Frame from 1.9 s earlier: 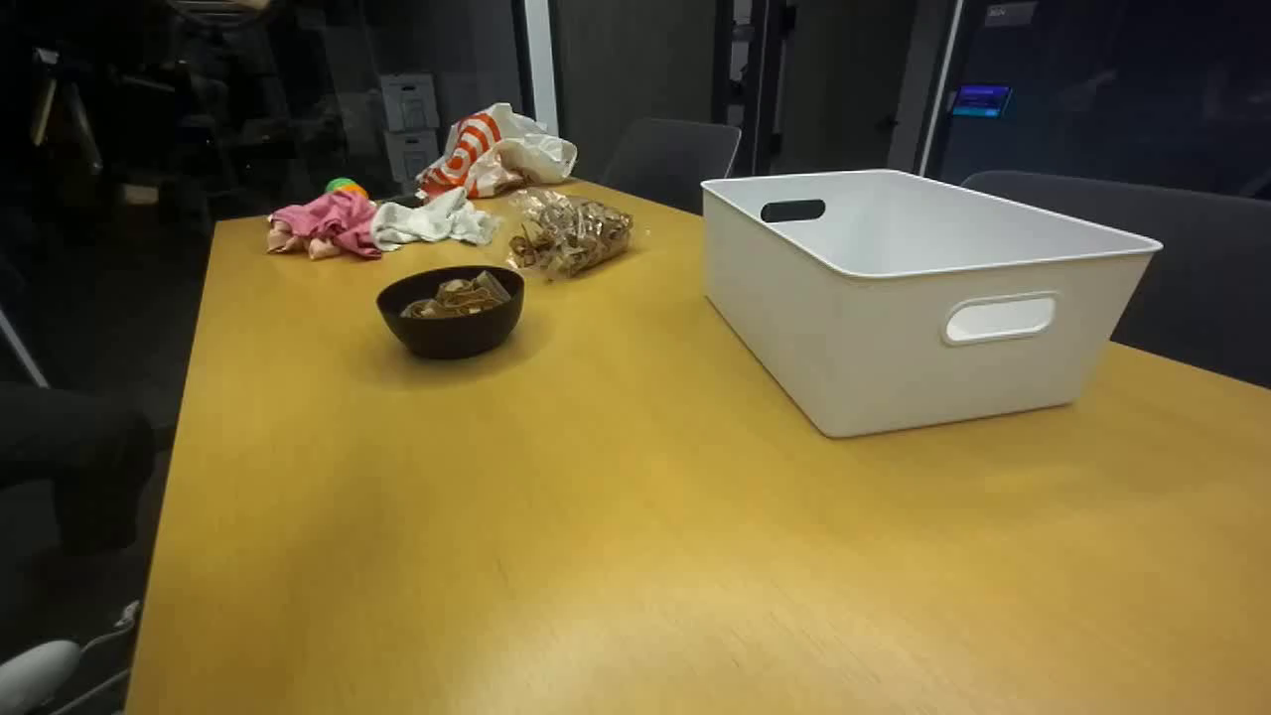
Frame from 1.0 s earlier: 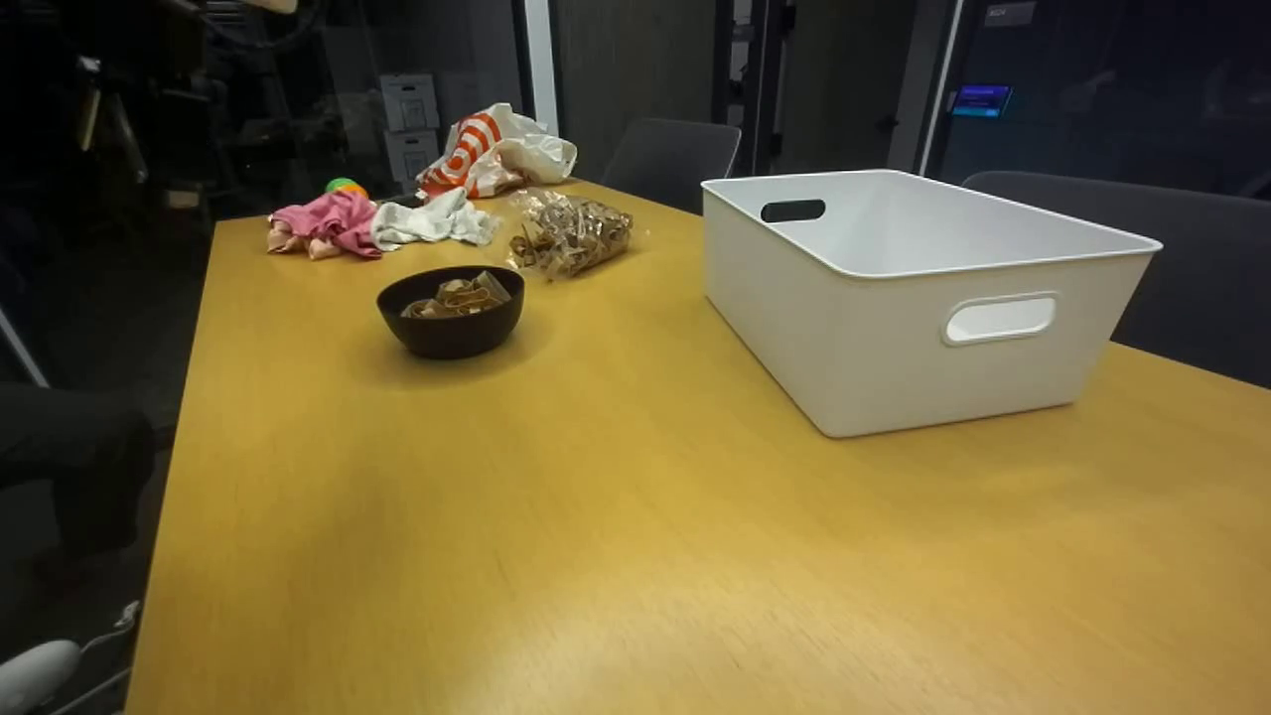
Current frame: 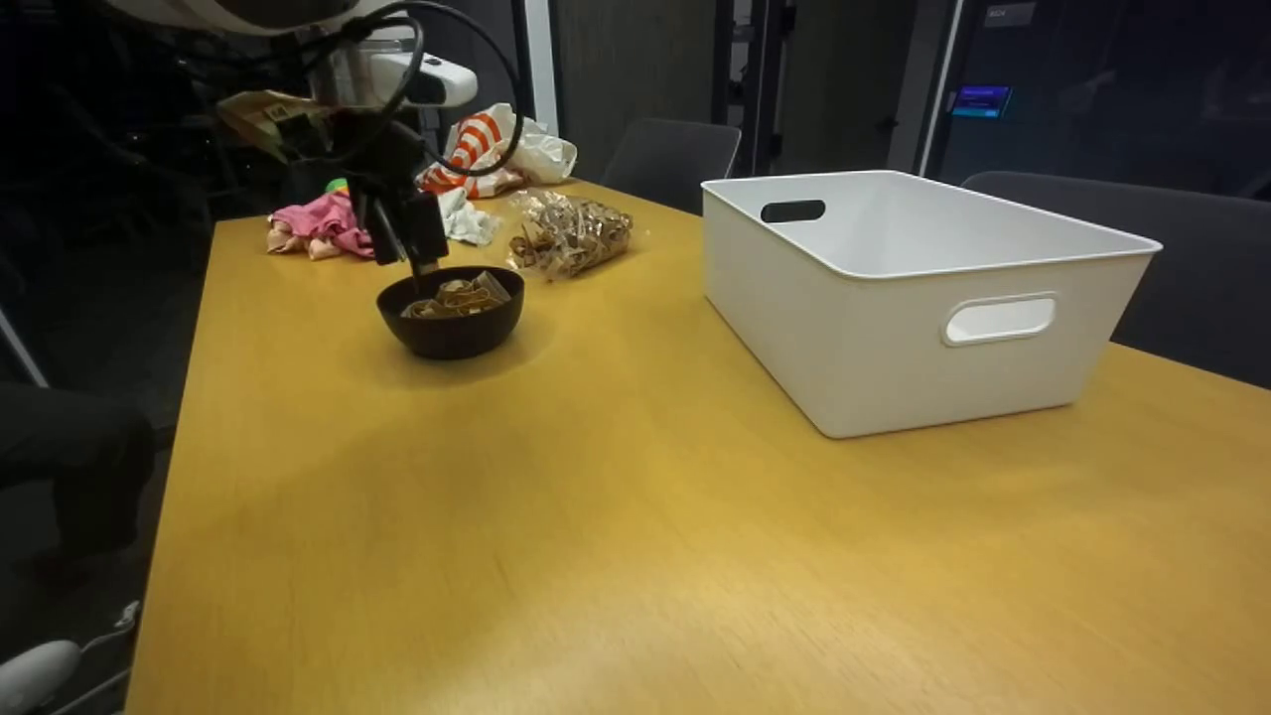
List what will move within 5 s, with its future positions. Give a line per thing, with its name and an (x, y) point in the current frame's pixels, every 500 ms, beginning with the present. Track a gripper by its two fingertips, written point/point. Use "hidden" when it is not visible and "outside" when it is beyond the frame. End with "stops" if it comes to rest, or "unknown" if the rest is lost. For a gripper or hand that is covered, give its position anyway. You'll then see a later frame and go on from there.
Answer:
tan rubber band: (451, 296) (451, 296) (451, 296) (451, 296) (451, 296) (451, 296) (451, 298) (452, 301) (453, 300) (451, 281) (449, 247)
gripper: (426, 292)/(387, 264) (476, 290)/(438, 266) (493, 259)/(449, 246) (485, 265)/(442, 252) (468, 288)/(425, 275) (461, 310)/(419, 293) (467, 317)/(426, 299) (465, 315)/(446, 306) (459, 306)/(457, 305) (463, 269)/(459, 267) (456, 228)/(452, 227)

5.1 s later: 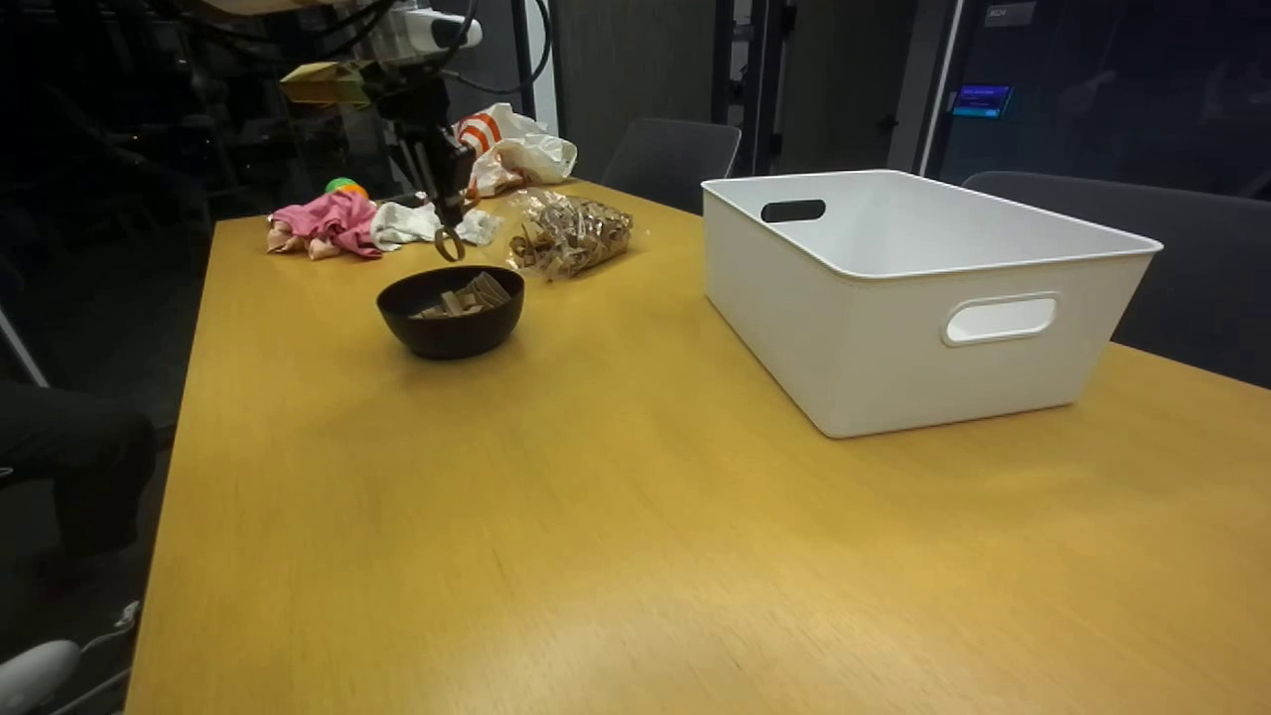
tan rubber band: (449, 242) (458, 216) (470, 244) (491, 252) (516, 251) (530, 254) stops
gripper: (455, 224)/(451, 223) (462, 196)/(458, 196) (469, 226)/(465, 226) (504, 251)/(500, 251) (523, 235)/(520, 235) (528, 246)/(520, 246) (536, 235)/(509, 234) (524, 230)/(493, 227) (495, 215)/(463, 212) (481, 265)/(456, 254) (498, 311)/(480, 291)

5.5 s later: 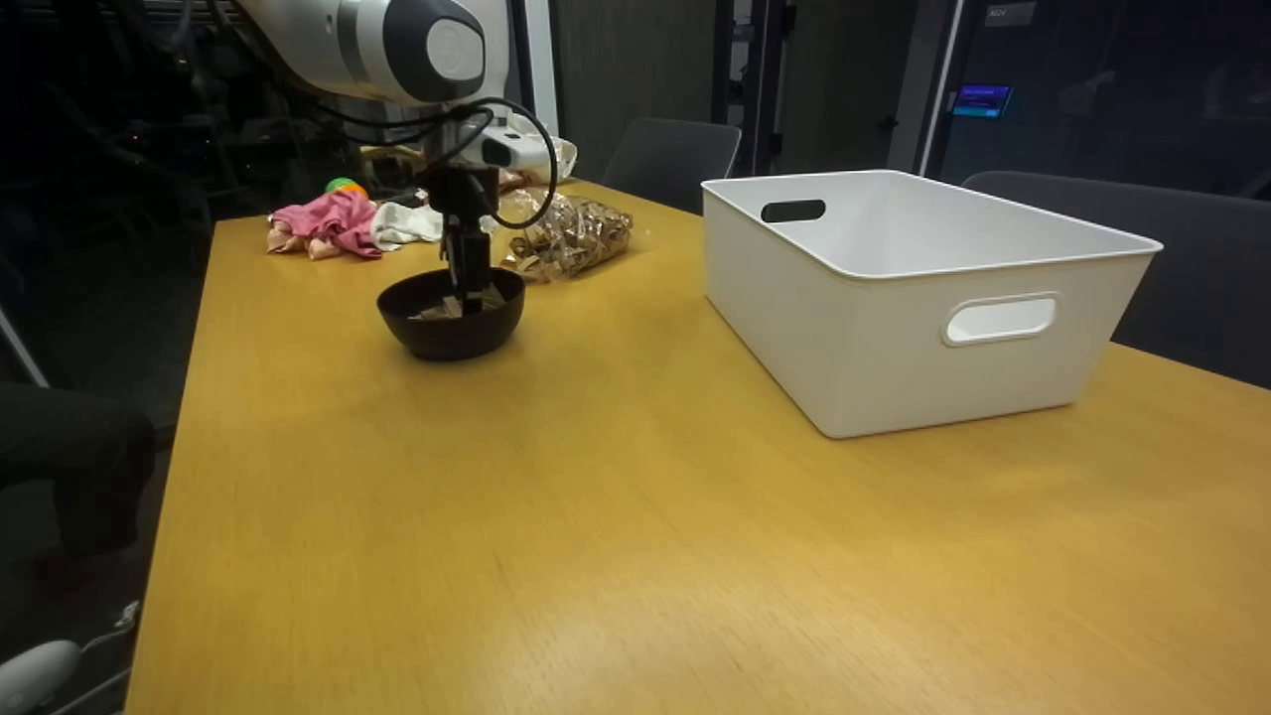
clump of tan rubber bands: (467, 304) (467, 306) (467, 307) (468, 306) (469, 288) (471, 250) (464, 236) (472, 242) (504, 251) (522, 251) (519, 251)
gripper: (472, 318)/(458, 293) (471, 332)/(455, 309) (469, 337)/(459, 324) (468, 331)/(465, 328) (478, 302)/(475, 300) (488, 252)/(484, 251) (480, 236)/(477, 235) (478, 249)/(474, 249) (514, 252)/(510, 252) (534, 241)/(530, 241) (531, 244)/(518, 244)

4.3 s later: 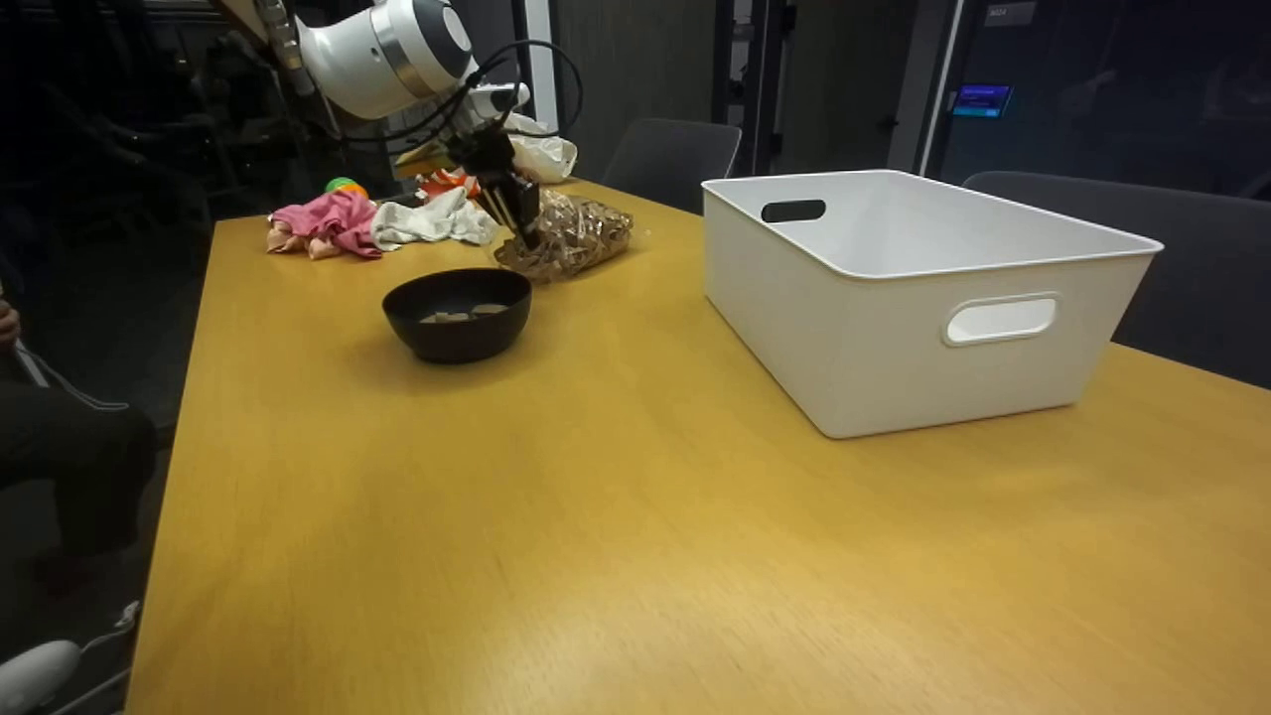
gripper: (534, 247)/(530, 247) (526, 239)/(521, 239) (543, 241)/(520, 242) (545, 227)/(512, 229) (537, 232)/(504, 234) (520, 247)/(489, 248) (495, 307)/(470, 297) (482, 337)/(460, 319) (481, 339)/(464, 323) (474, 331)/(469, 327) (476, 324)/(474, 323)

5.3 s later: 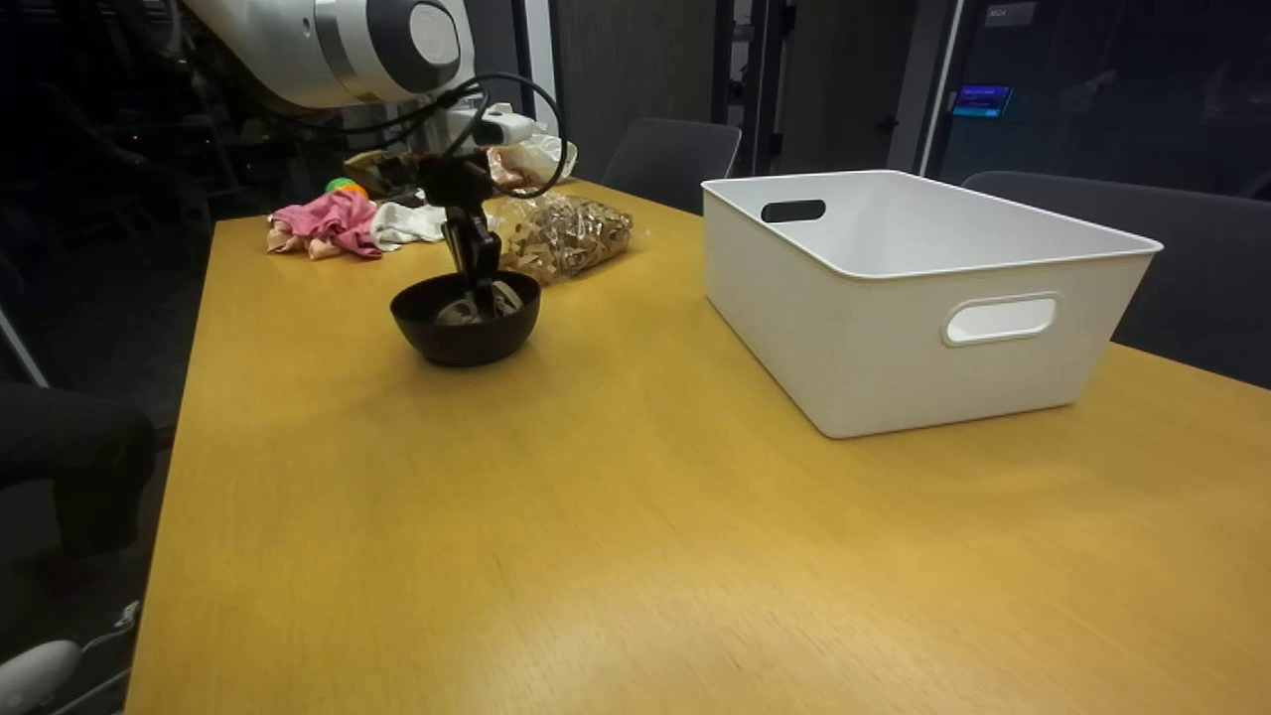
clump of tan rubber bands: (479, 306) (486, 276) (487, 233) (476, 221) (475, 236) (508, 251) (522, 248) stops
gripper: (485, 305)/(483, 304) (495, 274)/(493, 273) (503, 225)/(501, 224) (483, 216)/(481, 216) (480, 232)/(477, 231) (516, 251)/(513, 251) (541, 233)/(538, 233) (542, 236)/(535, 236) (551, 235)/(524, 233) (553, 236)/(518, 231) (544, 234)/(511, 228)

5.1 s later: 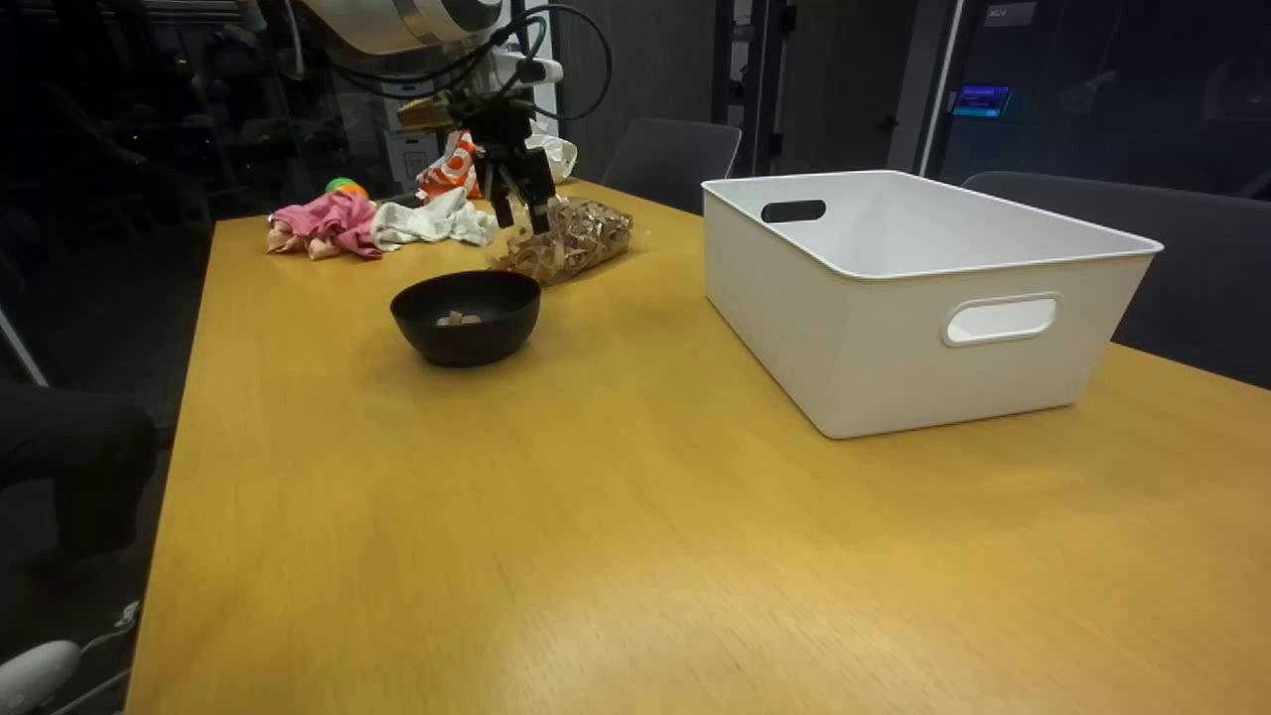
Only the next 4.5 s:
gripper: (542, 233)/(509, 228) (523, 261)/(493, 254) (476, 262)/(452, 249) (459, 265)/(438, 249) (475, 284)/(454, 269) (489, 323)/(471, 304) (471, 356)/(458, 332) (470, 358)/(462, 340) (470, 346)/(469, 343) (481, 342)/(480, 340)

